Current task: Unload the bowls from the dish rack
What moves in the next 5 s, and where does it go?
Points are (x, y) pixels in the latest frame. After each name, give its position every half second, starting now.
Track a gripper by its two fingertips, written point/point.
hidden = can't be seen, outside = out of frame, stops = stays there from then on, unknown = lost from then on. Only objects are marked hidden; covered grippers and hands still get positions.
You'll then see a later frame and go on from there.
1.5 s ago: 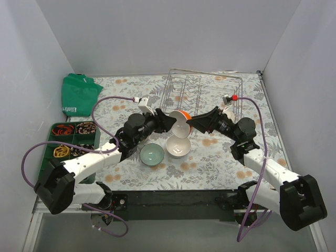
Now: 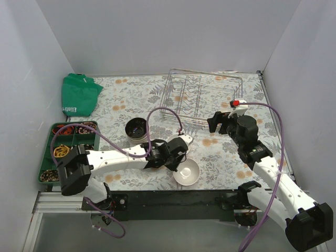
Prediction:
striped bowl with beige inside: hidden hidden hidden hidden (223, 115) (223, 115) (223, 115) (223, 115) (224, 114) (218, 112) (201, 112)
robot's left gripper: (177, 164)/(178, 165) (172, 165)/(174, 166) (162, 161)/(174, 168) (145, 130)/(164, 134) (128, 123)/(147, 124) (123, 119)/(143, 119) stops
robot's right gripper: (208, 119)/(224, 117) (211, 119)/(227, 117) (212, 118)/(229, 116) (213, 112)/(229, 111) (211, 115)/(227, 115) (208, 104)/(223, 104) (211, 105)/(225, 103) (210, 113)/(225, 107) (216, 114)/(229, 106) (218, 114)/(229, 106) (215, 114)/(224, 106)

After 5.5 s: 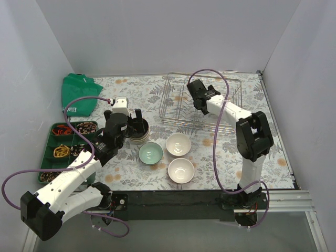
striped bowl with beige inside: hidden hidden (190, 103) (174, 114) (173, 117) (172, 120) (168, 124) (195, 141) (207, 156) stops
robot's left gripper: (122, 120)/(142, 119) (123, 119)/(143, 119) (130, 119)/(149, 119) (144, 114)/(161, 113) (157, 115)/(168, 114) (167, 118)/(168, 118) (160, 124)/(161, 124) (182, 133)/(183, 134) (196, 149)/(198, 150) (197, 151)/(199, 152) (196, 134)/(211, 144)
robot's right gripper: (212, 109)/(222, 102) (207, 99)/(219, 95) (190, 102)/(202, 98) (179, 114)/(186, 110) (178, 117)/(182, 113) (178, 119)/(182, 115) (187, 117)/(197, 111) (216, 110)/(233, 109) (243, 112)/(263, 114) (247, 116)/(268, 119) (245, 117)/(266, 119)

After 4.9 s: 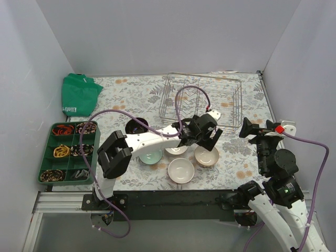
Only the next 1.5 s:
robot's left gripper: (196, 134)/(211, 144) (145, 93)/(164, 91) (89, 110)/(110, 104) (75, 131)/(94, 126)
robot's right gripper: (245, 117)/(266, 119) (244, 117)/(266, 119) (253, 121)/(276, 124) (251, 130)/(273, 133)

